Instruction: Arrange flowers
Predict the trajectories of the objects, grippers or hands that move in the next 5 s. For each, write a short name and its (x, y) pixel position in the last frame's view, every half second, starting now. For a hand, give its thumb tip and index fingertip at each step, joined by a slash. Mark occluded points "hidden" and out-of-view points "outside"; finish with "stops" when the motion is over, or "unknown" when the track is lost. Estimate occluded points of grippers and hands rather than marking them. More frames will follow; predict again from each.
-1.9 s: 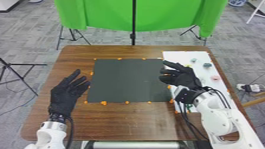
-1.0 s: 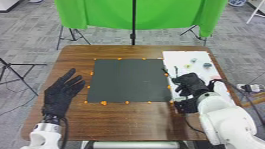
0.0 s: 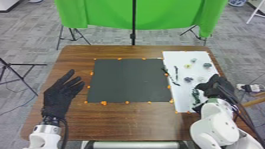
green leafy sprig: (197, 98) (196, 98) (195, 97) (195, 97) hidden hidden hidden hidden hidden (110, 90) (109, 91)
left hand: (84, 83)/(80, 78) (83, 83)/(79, 78) (82, 83)/(78, 77) (80, 82)/(76, 77) (80, 79)/(76, 73) (82, 71)/(78, 65) (85, 61)/(81, 55) (89, 52)/(85, 46) (88, 49)/(84, 42) (83, 54)/(79, 48) (83, 59)/(79, 53)
right hand: (195, 87)/(210, 80) (195, 95)/(202, 90) (191, 95)/(196, 89) (187, 90)/(192, 84) (164, 78)/(169, 72) (128, 72)/(132, 65) (120, 76)/(123, 69) (112, 80)/(114, 74) (106, 81)/(109, 76) (103, 80)/(109, 75) (103, 88)/(110, 82)

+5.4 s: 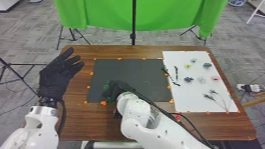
three-stemmed sprig with buds: (218, 99) (218, 99) (218, 99) (218, 99) (218, 99) (218, 100) (206, 88) (173, 80) (136, 84) (128, 88) (124, 91)
left hand: (83, 63)/(79, 58) (82, 64)/(78, 59) (76, 71)/(72, 65) (73, 72)/(68, 67) (72, 72)/(67, 67) (72, 73)/(67, 67) (70, 74)/(66, 68) (70, 74)/(66, 69) (73, 73)/(69, 68) (78, 71)/(74, 66) (80, 70)/(76, 65)
right hand: (103, 95)/(110, 87) (103, 93)/(111, 86) (132, 81)/(141, 74) (193, 74)/(205, 70) (220, 89)/(232, 85) (220, 98)/(228, 93) (206, 87)/(212, 82) (173, 79)/(178, 73) (135, 81)/(139, 75) (127, 84)/(129, 78) (123, 85)/(125, 78)

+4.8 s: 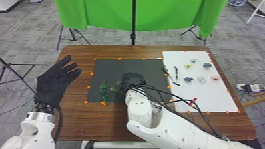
dark green forked sprig: (172, 76) (172, 76) (172, 76) (172, 76) (172, 76) hidden (179, 75) (171, 73) (161, 70) (149, 89) (149, 91)
left hand: (80, 70)/(77, 65) (79, 71)/(74, 66) (76, 73)/(72, 67) (75, 76)/(70, 70) (75, 77)/(71, 71) (76, 77)/(71, 71) (75, 76)/(71, 70) (75, 76)/(70, 70) (74, 76)/(70, 70) stops
right hand: (122, 86)/(124, 80) (125, 81)/(129, 74) (128, 76)/(134, 67) (173, 67)/(181, 62) (166, 76)/(172, 71) (164, 73)/(168, 68) (171, 75)/(174, 69) (167, 71)/(172, 65) (161, 65)/(166, 60) (151, 85)/(156, 79) (151, 87)/(157, 81)

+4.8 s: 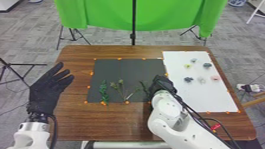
left hand: (73, 77)/(69, 71) (72, 78)/(68, 72) (72, 77)/(68, 71) (73, 76)/(68, 71) (73, 78)/(69, 72) (74, 79)/(69, 74) (73, 75)/(69, 69) (72, 69)/(67, 62) (78, 46)/(74, 40) (81, 43)/(76, 37) (73, 55)/(69, 48)
right hand: (149, 90)/(154, 84) (154, 84)/(162, 77) (174, 81)/(183, 74) (186, 79)/(193, 73) (183, 81)/(188, 74) (180, 82)/(183, 76) (151, 77)/(153, 71) (115, 70)/(116, 63) (86, 84)/(84, 75) (93, 88)/(90, 80) (101, 80)/(102, 71)

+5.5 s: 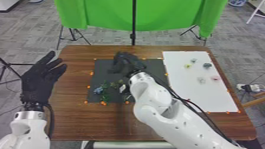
white flower: (201, 80) (201, 80) hidden hidden (154, 68) (135, 72) (116, 75) (101, 78) stops
left hand: (66, 66)/(61, 60) (68, 71)/(63, 65) (69, 73)/(64, 68) (69, 74)/(64, 68) (71, 74)/(67, 68) (75, 67)/(71, 61) (79, 61)/(75, 54) (83, 56)/(79, 49) (77, 64)/(72, 58) (74, 72)/(69, 66) (74, 75)/(69, 69)
right hand: (109, 71)/(114, 63) (171, 74)/(179, 68) (196, 82)/(204, 76) (200, 82)/(205, 77) (153, 69)/(155, 63) (134, 70)/(135, 63) (115, 71)/(114, 63) (100, 71)/(98, 63) (102, 70)/(103, 61) (146, 57)/(150, 48) (190, 69)/(197, 62)

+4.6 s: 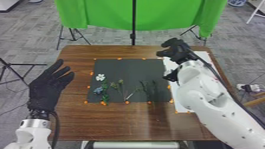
pink flower: (215, 78) (215, 78) hidden hidden hidden hidden hidden hidden (118, 82) stops
left hand: (74, 74)/(69, 68) (74, 75)/(69, 70) (74, 77)/(70, 71) (74, 77)/(70, 71) (74, 78)/(69, 73) (77, 76)/(73, 70) (78, 76)/(74, 71) (77, 79)/(73, 74) (77, 83)/(73, 77) (78, 84)/(74, 79) (79, 83)/(75, 78)
right hand: (157, 54)/(162, 45) (198, 72)/(205, 66) (210, 79)/(217, 73) (202, 76)/(207, 71) (163, 69)/(166, 63) (127, 78)/(128, 71) (115, 77)/(117, 69) (121, 69)/(124, 61) (140, 60)/(145, 50) (181, 63)/(187, 56) (184, 68)/(187, 62)

